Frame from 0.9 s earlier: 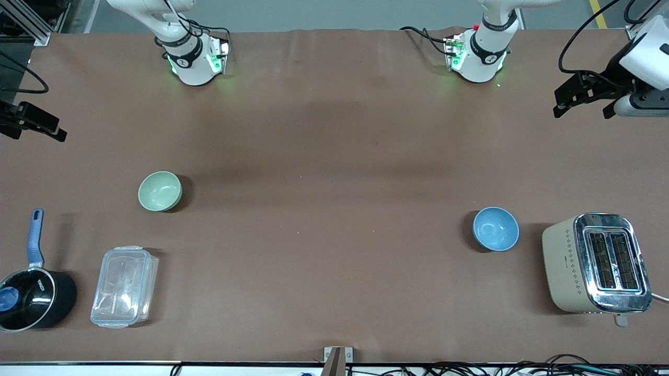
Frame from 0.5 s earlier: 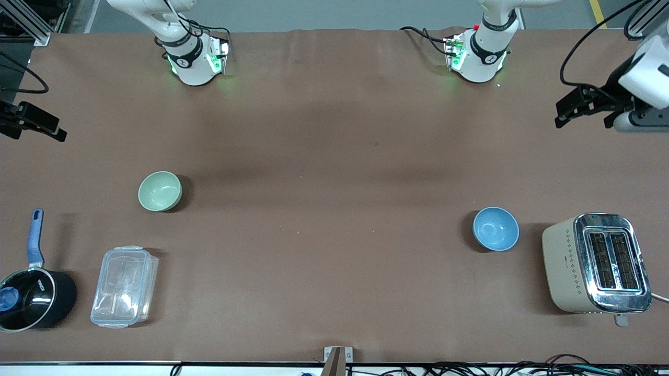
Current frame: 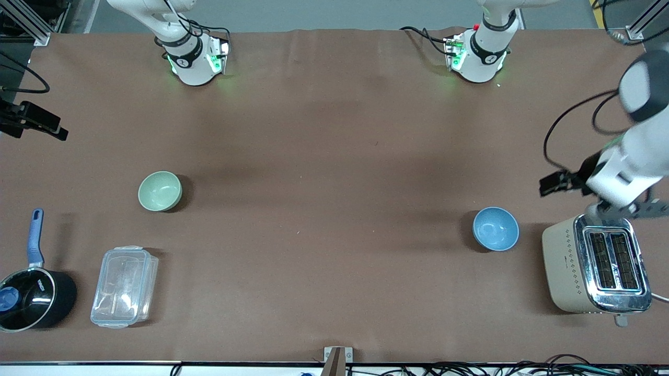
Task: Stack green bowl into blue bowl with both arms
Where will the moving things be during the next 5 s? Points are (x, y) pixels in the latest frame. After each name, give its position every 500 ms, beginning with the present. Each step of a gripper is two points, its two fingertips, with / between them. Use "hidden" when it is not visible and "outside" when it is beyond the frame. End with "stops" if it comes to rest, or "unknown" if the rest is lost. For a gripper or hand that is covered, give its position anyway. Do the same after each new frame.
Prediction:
green bowl: (160, 191) (160, 191) (160, 191) (160, 191) (163, 189) (167, 184) (225, 182) (290, 181) (321, 195) (325, 202) (324, 203)
blue bowl: (495, 229) (495, 229) (495, 229) (484, 238) (414, 229) (336, 205) (325, 205) (325, 205) (325, 205) hidden hidden
robot's left gripper: (542, 194)/(581, 193) (507, 238)/(538, 239) (507, 237)/(523, 237) (510, 239)/(512, 239) (432, 227)/(434, 227) (351, 199)/(352, 199) (337, 209)/(348, 206) (409, 237)/(440, 225) (525, 198)/(566, 192) (571, 153)/(618, 153) (568, 136)/(614, 134)
robot's right gripper: (24, 134)/(65, 136) (55, 155)/(90, 156) (102, 180)/(132, 180) (129, 190)/(155, 190) (145, 191)/(152, 191) (146, 185)/(148, 185) (207, 178)/(209, 178) (275, 174)/(276, 174) (307, 185)/(309, 186) (309, 194)/(310, 195) (307, 194)/(308, 195)

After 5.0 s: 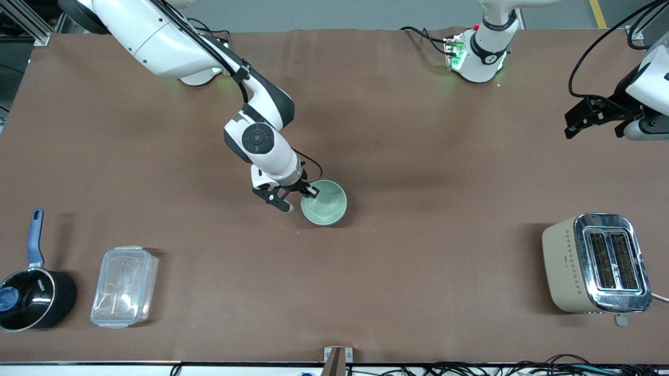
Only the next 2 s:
robot's right gripper: (307, 194)/(308, 195) (306, 195)/(307, 196) (302, 194)/(311, 199) (251, 181)/(280, 192) (138, 163)/(173, 176)

